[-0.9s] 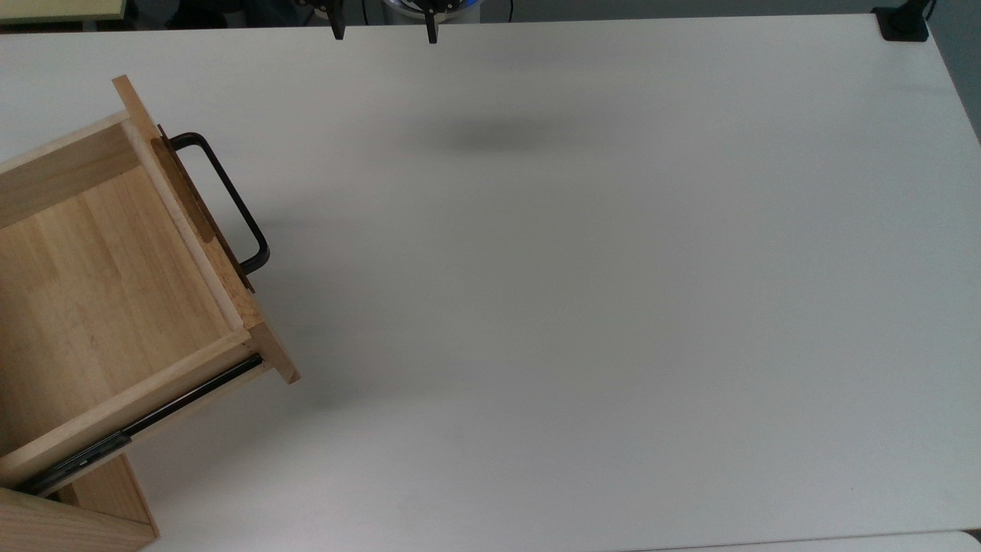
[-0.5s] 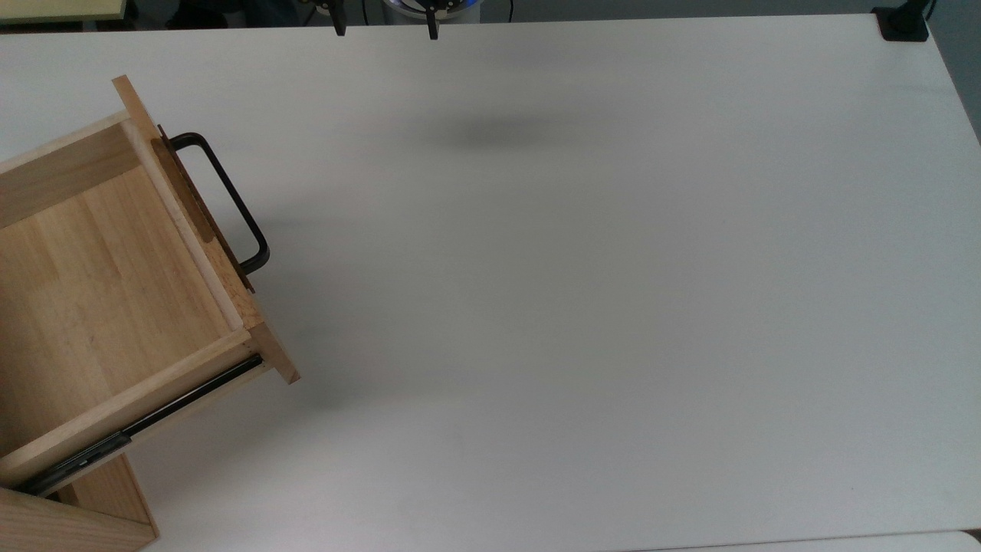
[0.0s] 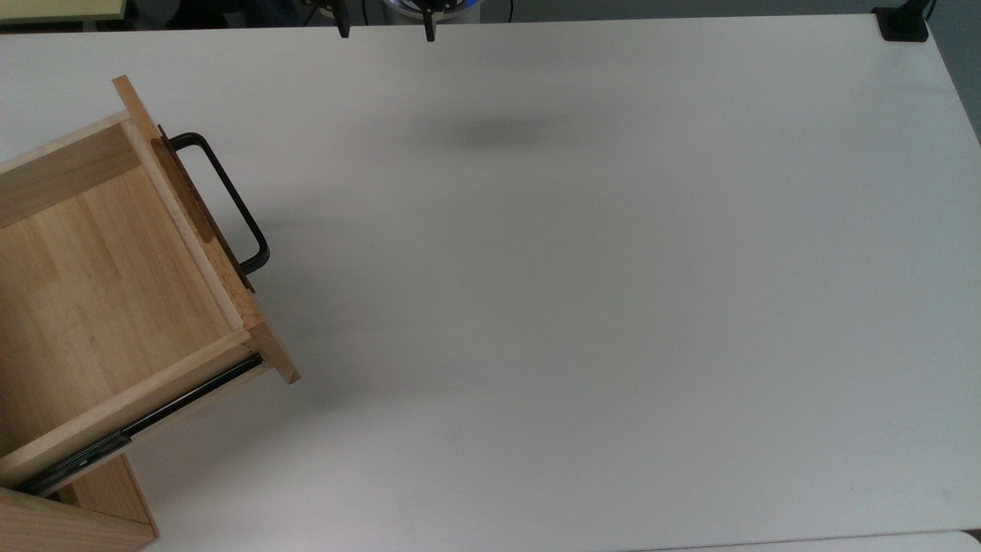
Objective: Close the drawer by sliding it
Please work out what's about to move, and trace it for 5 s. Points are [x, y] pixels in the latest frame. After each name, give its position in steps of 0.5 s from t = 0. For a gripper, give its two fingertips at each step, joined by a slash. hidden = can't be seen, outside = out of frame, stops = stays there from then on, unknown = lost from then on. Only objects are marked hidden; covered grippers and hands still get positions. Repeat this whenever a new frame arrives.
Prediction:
wooden drawer with black handle: [116, 288] [116, 288] [116, 288] [108, 294] [76, 318] [49, 347] [29, 380] [11, 394] stops
gripper: [348, 38]/[428, 41] [368, 46]/[403, 59] [364, 110]/[373, 117] [257, 197]/[264, 206] [174, 231]/[178, 240] [102, 268]/[105, 277] [47, 288]/[49, 297] outside outside [190, 257]/[227, 292] [309, 118]/[391, 137]

